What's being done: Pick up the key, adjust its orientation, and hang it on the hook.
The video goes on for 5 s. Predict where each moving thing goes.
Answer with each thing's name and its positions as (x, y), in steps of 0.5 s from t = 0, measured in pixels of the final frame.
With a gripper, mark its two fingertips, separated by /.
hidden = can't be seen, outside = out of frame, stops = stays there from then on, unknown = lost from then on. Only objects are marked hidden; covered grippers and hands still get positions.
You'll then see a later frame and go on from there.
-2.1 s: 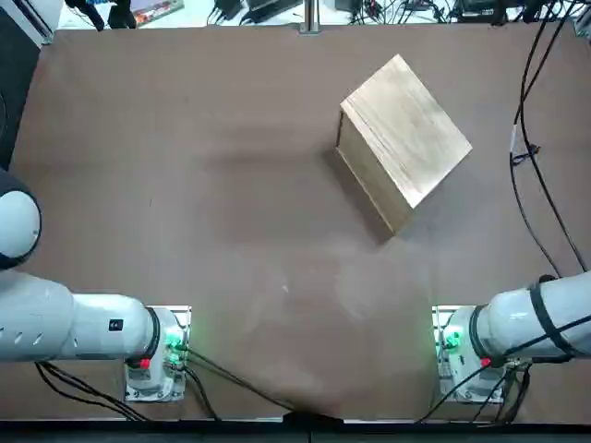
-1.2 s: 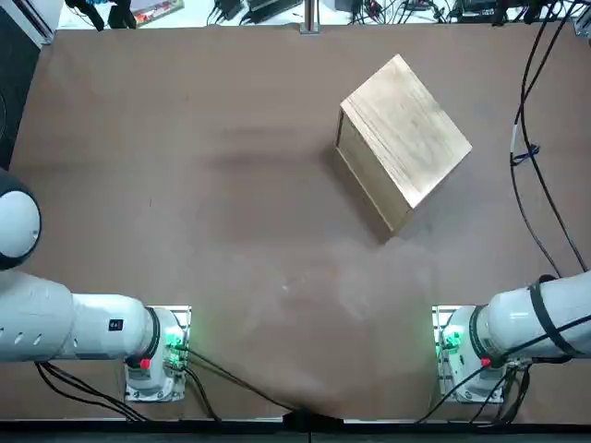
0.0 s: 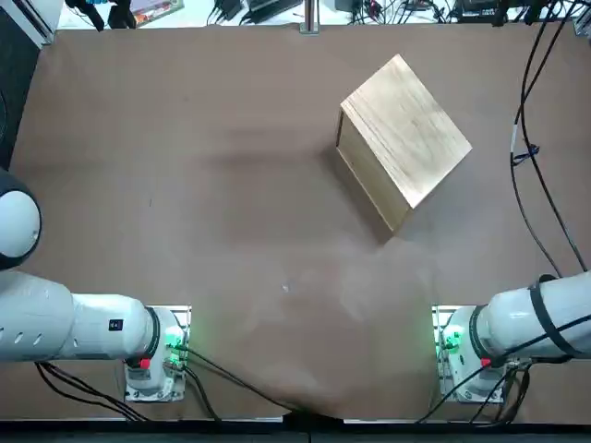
right gripper: (495, 25)/(527, 22) (499, 26)/(532, 25) (514, 24)/(548, 33) (537, 30)/(568, 49) (555, 45)/(581, 70) (557, 64)/(577, 91) (547, 92)/(563, 119) (537, 118)/(549, 145) (527, 136)/(538, 162) (519, 143)/(530, 169) (513, 148)/(524, 174)

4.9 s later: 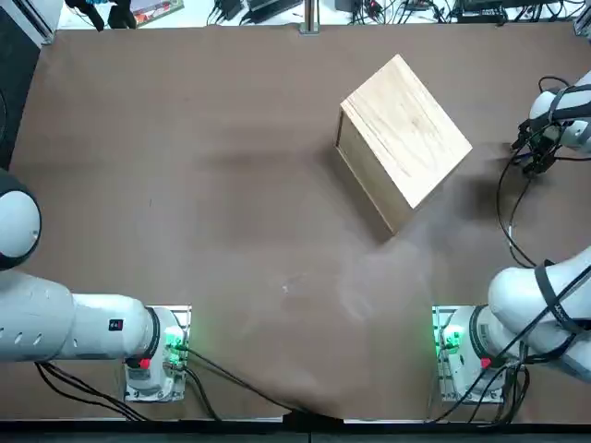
key with blue loop: (525, 154) (525, 154) (525, 154) (525, 154) (523, 146) (522, 138) (522, 133) (522, 130) (521, 120) (518, 107) (504, 89)
right gripper: (513, 148)/(525, 174) (513, 150)/(523, 174) (513, 154)/(520, 172) (513, 160)/(517, 169) (513, 153)/(516, 159) (515, 146)/(518, 151) (516, 143)/(519, 148) (518, 138)/(520, 143) (520, 124)/(523, 128) (521, 107)/(525, 111) (513, 89)/(517, 92)

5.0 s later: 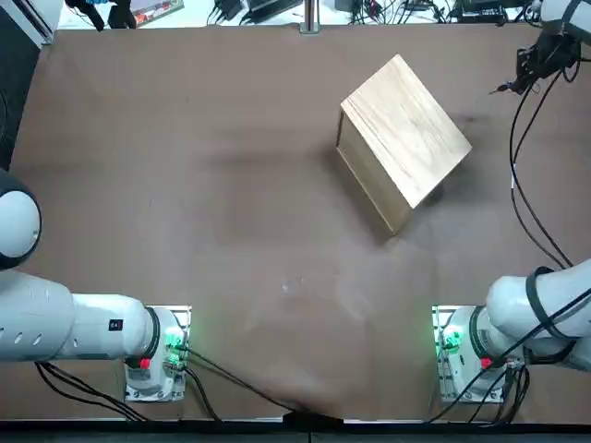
key with blue loop: (504, 89) (485, 80) (466, 72) (446, 67) (436, 64) (425, 66) (421, 66) (417, 67) (415, 68) (415, 72) (415, 74)
right gripper: (513, 89)/(517, 92) (495, 81)/(500, 85) (477, 73)/(482, 75) (458, 66)/(463, 69) (445, 63)/(449, 66) (435, 65)/(439, 68) (430, 65)/(434, 69) (425, 66)/(429, 69) (422, 67)/(426, 71) (422, 71)/(426, 74) (421, 73)/(425, 76)

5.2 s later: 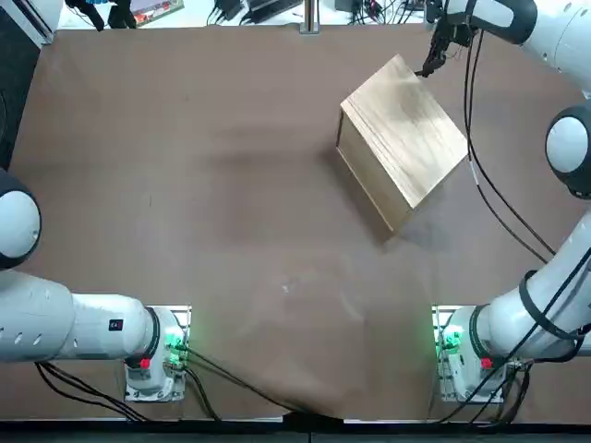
right gripper: (421, 73)/(425, 77) (422, 72)/(425, 78) (424, 63)/(424, 81) (428, 49)/(426, 74) (437, 32)/(436, 56) (462, 29)/(468, 41) (487, 26)/(501, 26) (500, 25)/(522, 19) (500, 25)/(531, 21) stops

